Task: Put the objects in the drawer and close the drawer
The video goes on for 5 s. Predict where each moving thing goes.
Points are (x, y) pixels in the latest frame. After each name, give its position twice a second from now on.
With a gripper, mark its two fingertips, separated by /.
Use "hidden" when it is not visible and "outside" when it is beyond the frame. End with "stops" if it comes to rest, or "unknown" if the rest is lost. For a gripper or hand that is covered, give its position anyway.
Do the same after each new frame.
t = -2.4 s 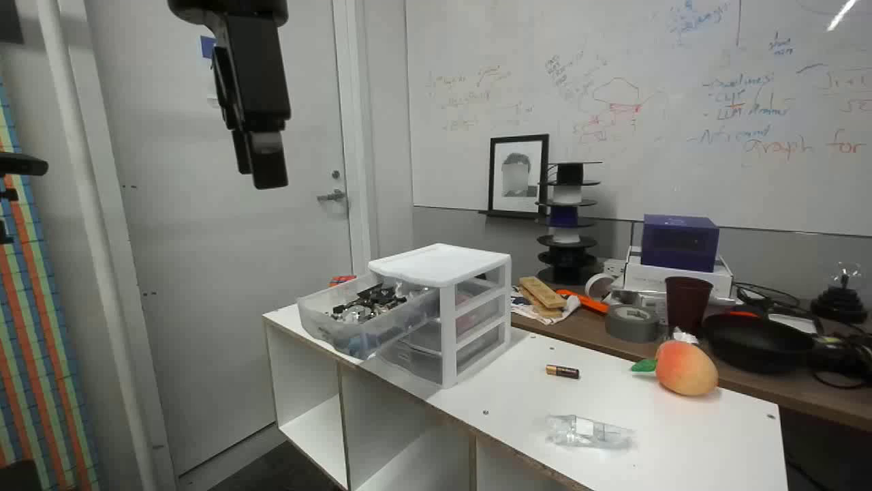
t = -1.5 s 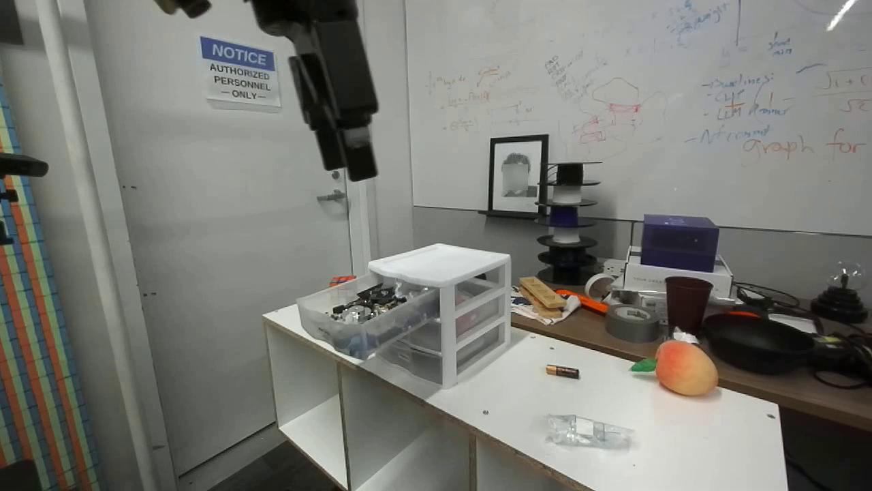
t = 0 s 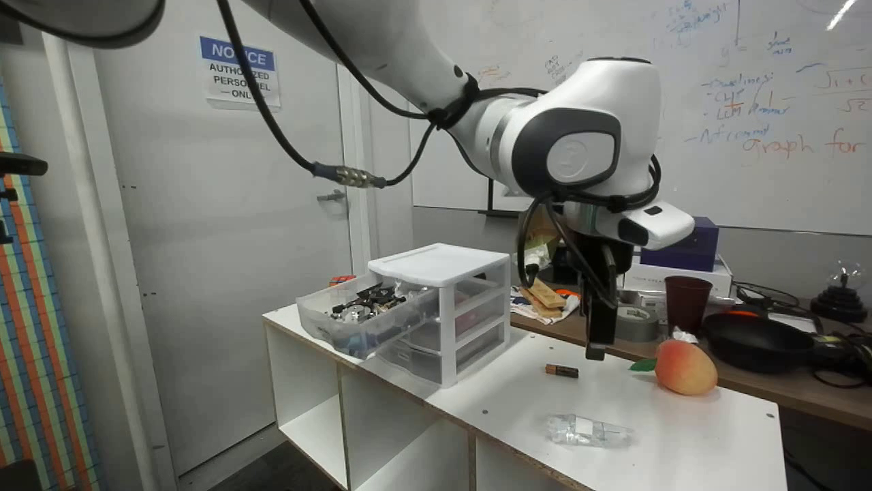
black and copper battery: (561, 371) (561, 371) (561, 371) (562, 373) (568, 373) (580, 318) (582, 265) (559, 217) (529, 192) (490, 186) (484, 191)
gripper: (595, 360)/(587, 320) (577, 360)/(570, 325) (565, 384)/(558, 351) (564, 387)/(560, 372) (572, 390)/(570, 385) (597, 352)/(594, 348) (593, 266)/(589, 264) (571, 218)/(565, 219) (538, 194)/(531, 197) (499, 185)/(491, 189) (494, 191)/(486, 195)

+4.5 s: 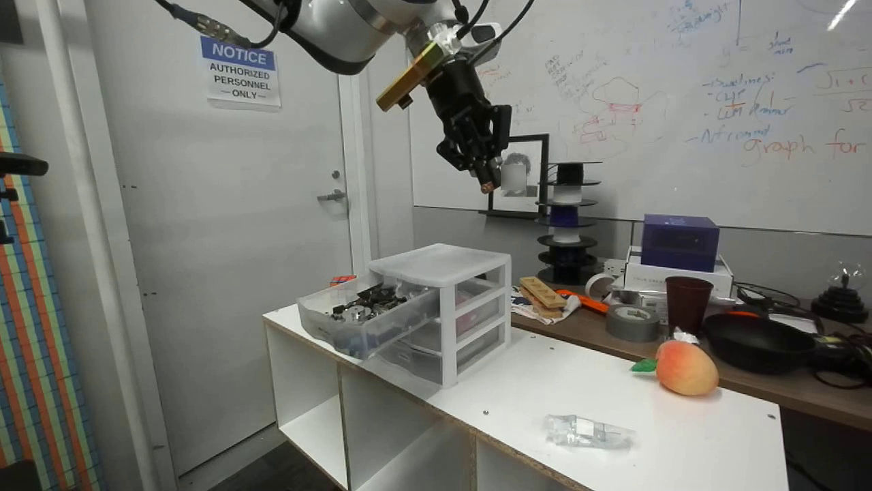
black and copper battery: (490, 185) (484, 191) (447, 222) (407, 255) (368, 288) (372, 297) stops
gripper: (501, 186)/(493, 190) (495, 190)/(487, 193) (442, 232)/(435, 235) (372, 269)/(365, 271) (375, 288)/(368, 289) (392, 283)/(365, 289) (427, 254)/(383, 264) (524, 362)/(469, 326) (599, 382)/(554, 329) (577, 395)/(544, 353) (566, 430)/(538, 390)

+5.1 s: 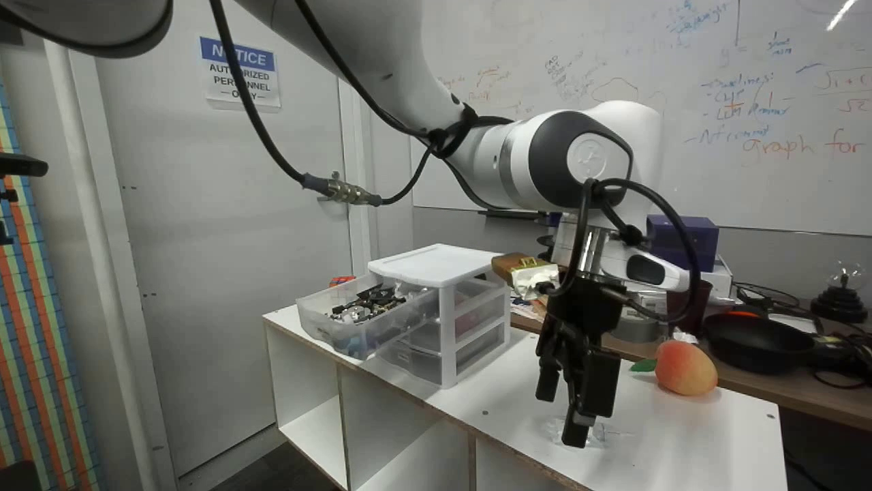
clear plastic packet: (589, 432) (589, 432) (589, 432) (591, 432) (573, 364) (534, 273) (434, 232) (346, 253) (350, 275) (391, 300) (390, 301)
gripper: (573, 446)/(545, 404) (614, 460)/(578, 418) (611, 454)/(577, 420) (595, 452)/(581, 439) (579, 385)/(574, 381) (552, 276)/(547, 276) (433, 230)/(428, 231) (343, 261)/(337, 262) (347, 283)/(340, 284) (401, 320)/(395, 321) (403, 306)/(382, 309)

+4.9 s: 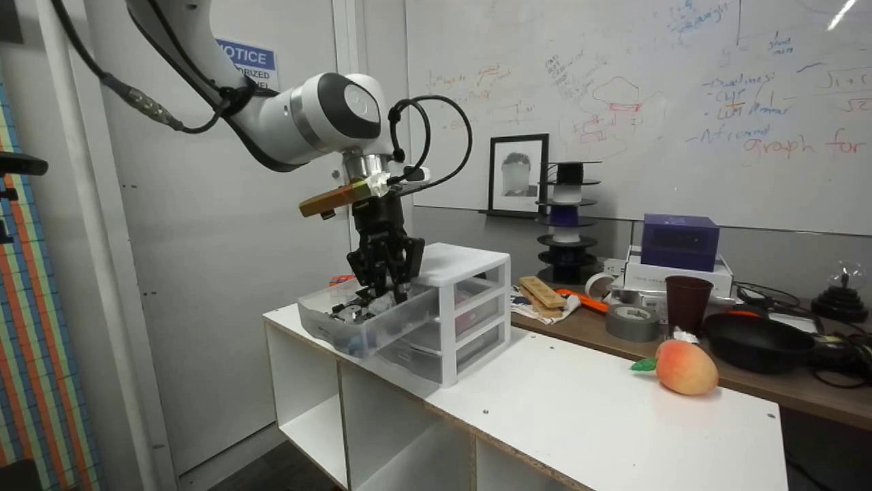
gripper: (403, 310)/(386, 312) (393, 257)/(352, 268) (366, 240)/(321, 254) (325, 265)/(285, 278) (365, 291)/(332, 301) (382, 304)/(352, 307) (380, 315)/(353, 316) (378, 317)/(357, 318) (376, 323)/(369, 323) (381, 319)/(374, 319) (366, 279)/(359, 280)

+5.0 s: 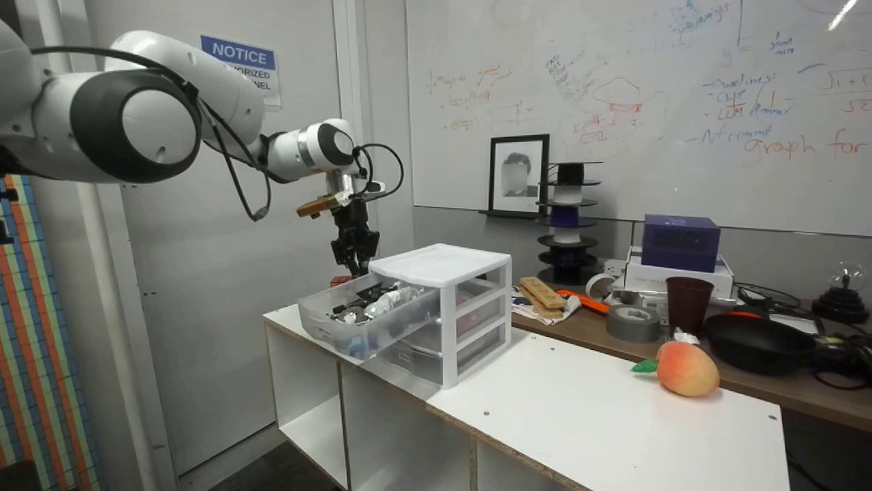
small black and white stick: hidden hidden (320, 175) (326, 191) (356, 249) (372, 313) stops
gripper: (366, 279)/(359, 280) (341, 215)/(333, 219) (324, 177)/(317, 182) (326, 188)/(319, 193) (361, 253)/(353, 256) (381, 320)/(371, 322) (386, 289)/(364, 296) (336, 233)/(301, 248) (277, 246)/(238, 257) (281, 318)/(241, 317) (314, 344)/(291, 343)

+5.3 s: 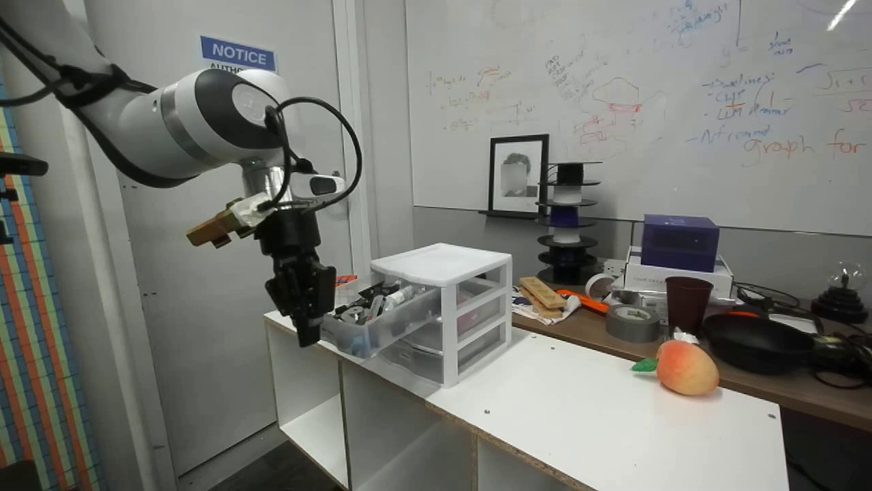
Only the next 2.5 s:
small black and white stick: (376, 306) (406, 289) hidden hidden hidden hidden
clear plastic drawer: (375, 312) (412, 294) (437, 285) stops
gripper: (316, 344)/(310, 344) (359, 315)/(357, 316) (394, 308)/(392, 309) (406, 303)/(404, 303) (362, 298)/(359, 298) (302, 201)/(300, 202)

